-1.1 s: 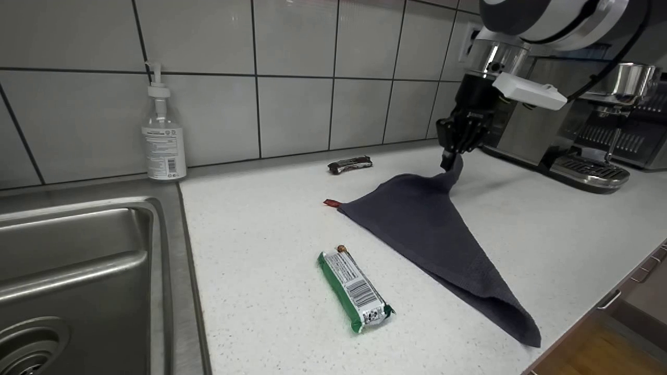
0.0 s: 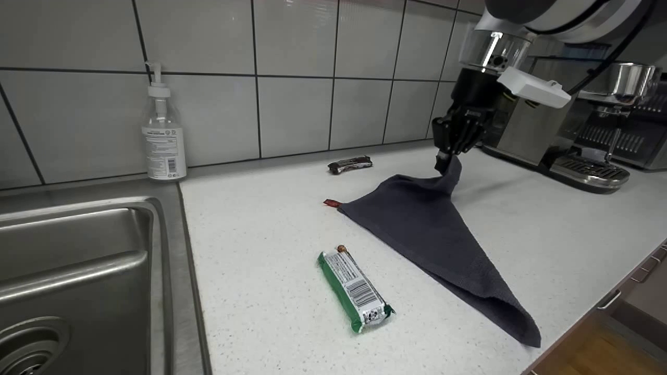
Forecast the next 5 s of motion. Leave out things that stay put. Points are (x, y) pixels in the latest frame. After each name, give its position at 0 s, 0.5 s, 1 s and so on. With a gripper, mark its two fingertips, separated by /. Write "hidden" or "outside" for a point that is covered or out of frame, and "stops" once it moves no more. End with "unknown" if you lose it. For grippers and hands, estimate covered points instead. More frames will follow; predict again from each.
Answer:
dark gray towel: (436, 237) (436, 238) (436, 239) (437, 241) (439, 244) (441, 247) (444, 250) stops
gripper: (442, 171)/(441, 171) (440, 175)/(439, 175) (442, 180)/(441, 180) (445, 183)/(444, 183) (451, 196)/(449, 196) (460, 205)/(459, 205) (464, 202)/(463, 202) (462, 198)/(460, 198) (455, 191)/(454, 191) (449, 182)/(448, 182) (449, 180)/(448, 180)

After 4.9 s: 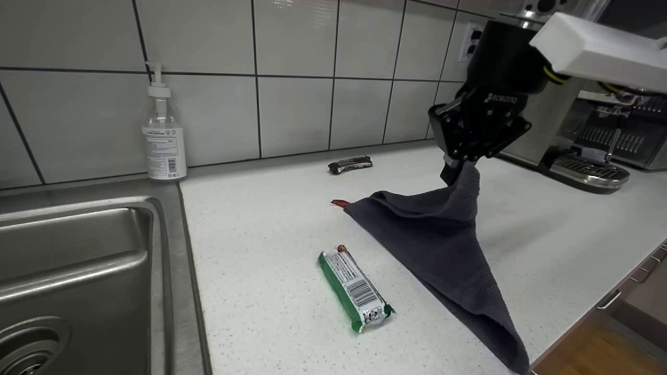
dark gray towel: (445, 250) (447, 254) (449, 259) (451, 263) (452, 265) (452, 268) (452, 271) stops
gripper: (449, 180)/(447, 180) (454, 182)/(453, 183) (465, 192)/(463, 192) (473, 209)/(471, 209) (476, 218)/(474, 218) (474, 228)/(473, 228) (474, 240)/(472, 241) (491, 234)/(457, 246) (505, 223)/(449, 241) (510, 213)/(454, 226) (516, 198)/(461, 205)

